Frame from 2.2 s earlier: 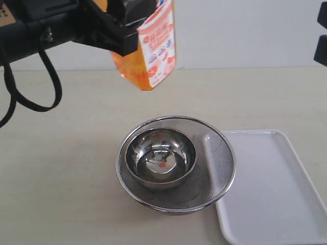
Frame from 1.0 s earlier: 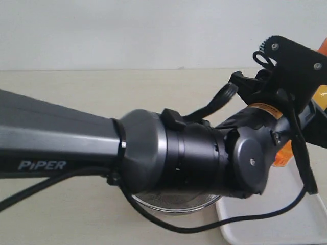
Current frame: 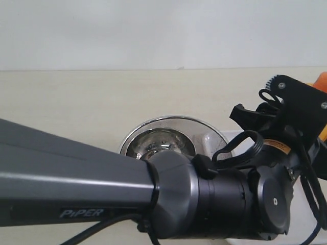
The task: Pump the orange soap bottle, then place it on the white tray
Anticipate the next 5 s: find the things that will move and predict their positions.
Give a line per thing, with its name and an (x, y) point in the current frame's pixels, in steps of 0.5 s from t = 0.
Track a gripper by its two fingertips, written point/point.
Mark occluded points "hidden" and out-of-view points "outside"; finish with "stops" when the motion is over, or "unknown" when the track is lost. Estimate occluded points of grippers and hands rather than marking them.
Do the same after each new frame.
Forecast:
orange soap pump bottle: (307, 149) (307, 154) (294, 152) stops
robot's left gripper: (287, 109)/outside (310, 125)/outside (300, 119)/outside (300, 119)/outside (295, 102)/outside outside outside (307, 143)/(309, 146) (244, 114)/(246, 116) (252, 129)/(253, 131) (258, 130)/(260, 132)

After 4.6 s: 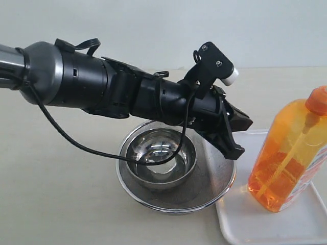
orange soap pump bottle: (294, 152) (294, 152) (294, 152) (295, 154) (297, 157) (298, 156) (298, 150) (300, 151) (303, 156) stops
robot's left gripper: (250, 123)/(252, 125) (260, 134)/(262, 136) (262, 130)/(263, 132) (269, 133)/(270, 135) (275, 137)/(277, 139) (278, 142)/(279, 144) (273, 140)/(274, 142) (274, 139)/(275, 141) (281, 128)/(283, 130) (283, 134)/(285, 136) (280, 133)/(282, 136)
robot's right gripper: outside outside outside outside outside outside (319, 127)/(319, 127) (326, 133)/(326, 133) outside outside outside

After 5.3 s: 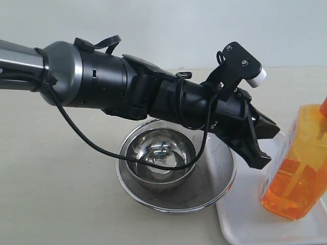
orange soap pump bottle: (305, 157) (305, 157) (305, 157) (302, 155) (299, 150) (295, 144) (293, 140) stops
robot's left gripper: (277, 131)/(278, 134) (283, 135)/(285, 138) (283, 136)/(285, 138) (284, 136)/(286, 138) (288, 140)/(290, 143) (296, 153)/(298, 156) (258, 92)/(260, 95) (177, 38)/(180, 40) stops
robot's right gripper: outside outside outside outside outside (324, 146)/(324, 146) outside outside outside outside outside

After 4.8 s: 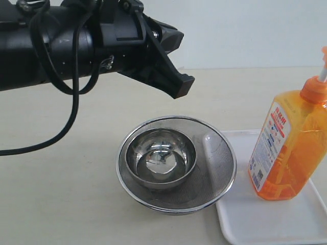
robot's left gripper: (176, 37)/(178, 39) (176, 37)/(178, 39) (176, 37)/(178, 39) (176, 37)/(178, 39) (176, 37)/(178, 39) (176, 37)/(178, 39) (176, 37)/(178, 39) (176, 37)/(178, 39) (164, 28)/(167, 30) (13, 8)/(16, 8) outside

